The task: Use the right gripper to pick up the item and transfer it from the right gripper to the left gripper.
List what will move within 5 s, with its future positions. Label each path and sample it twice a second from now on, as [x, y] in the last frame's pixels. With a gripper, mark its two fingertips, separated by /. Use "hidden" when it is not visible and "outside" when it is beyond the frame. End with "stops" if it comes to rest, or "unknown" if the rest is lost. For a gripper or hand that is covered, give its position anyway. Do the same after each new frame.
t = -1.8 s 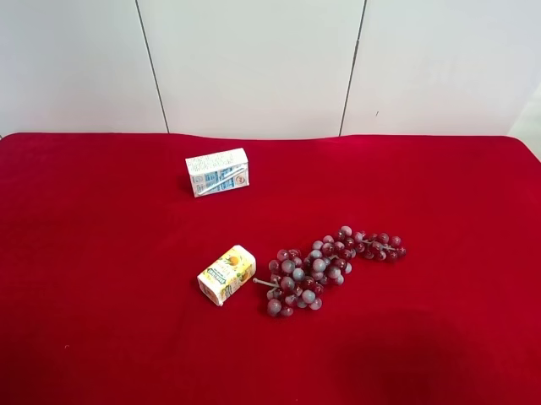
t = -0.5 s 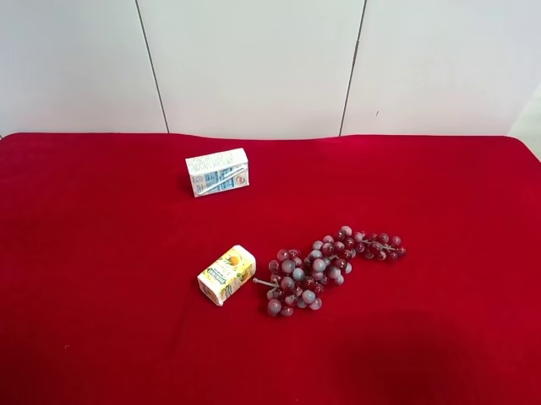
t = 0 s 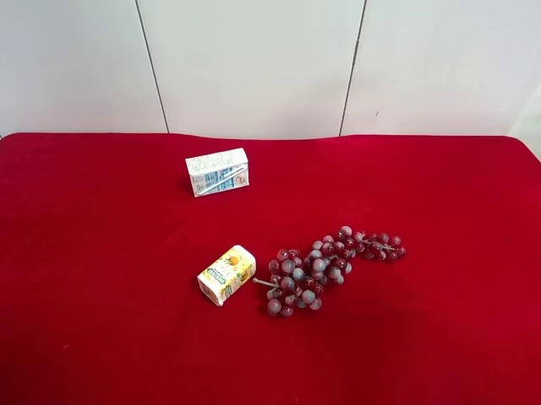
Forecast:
bunch of red grapes: [325, 267] [325, 267] [325, 267] [325, 268] [325, 268] [325, 268] [321, 269] [310, 248] [279, 180] [230, 99] [208, 83]
right gripper: outside [471, 135]/[471, 122] [359, 184]/[365, 162] [327, 218]/[330, 195] [309, 250]/[308, 227] [292, 281]/[287, 257] [292, 276]/[289, 259] [294, 241]/[291, 228] [283, 147]/[281, 136] [247, 41]/[247, 31] [222, 20]/[220, 10]

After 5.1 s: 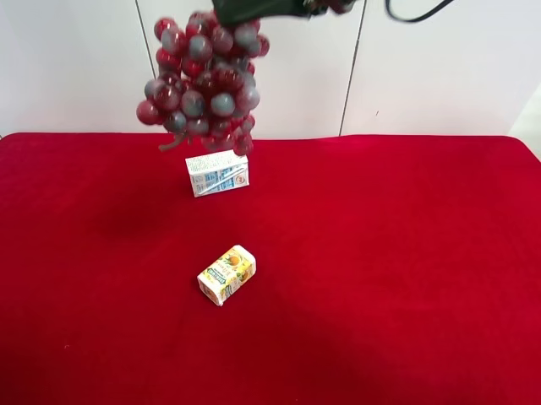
bunch of red grapes: [205, 82] [188, 103] [171, 125] [155, 146] [148, 145] [142, 143] [169, 132] [175, 106] [172, 93] [169, 98] [172, 114]
left gripper: outside outside outside [0, 300]/[35, 221] [77, 259]/[73, 186] [157, 218]/[113, 150] [230, 190]/[174, 134] [237, 154]/[189, 116] [215, 125]/[195, 110] [213, 122]/[195, 110] [217, 118]/[199, 106]
right gripper: [218, 19]/[216, 9] [199, 44]/[197, 33] [181, 69]/[177, 56] [162, 93]/[157, 79] [157, 90]/[152, 74] [152, 85]/[146, 69] [152, 84]/[146, 67] [160, 78]/[154, 62] [163, 75]/[157, 59] [163, 73]/[163, 56] [194, 62]/[213, 46]

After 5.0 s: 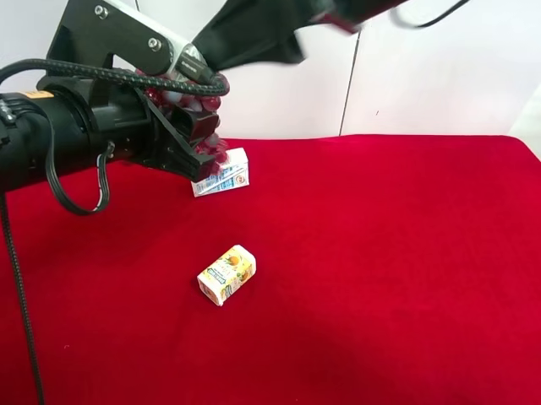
bunch of red grapes: [172, 114] [171, 119] [170, 124] [175, 134] [169, 146] [163, 155] [158, 133] [139, 146] [126, 174] [128, 207] [115, 226]
left gripper: [217, 118]/[199, 106] [216, 122]/[198, 110] [215, 125]/[197, 113] [219, 139]/[202, 126] [212, 152]/[194, 139] [206, 163]/[189, 149] [190, 144]/[174, 132] [162, 153]/[150, 142] [147, 176]/[137, 164] [156, 197]/[129, 167] [156, 202]/[119, 163]
right gripper: [194, 62]/[213, 46] [382, 29]/[376, 4] outside outside outside outside outside outside outside outside outside

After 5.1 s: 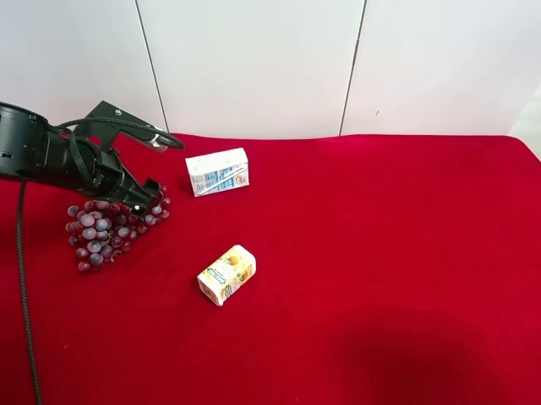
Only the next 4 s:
left gripper: [156, 202]/[118, 162] [141, 146]/[87, 108] [126, 135]/[50, 111] [104, 181]/[31, 153] [83, 234]/[17, 198] outside outside outside outside

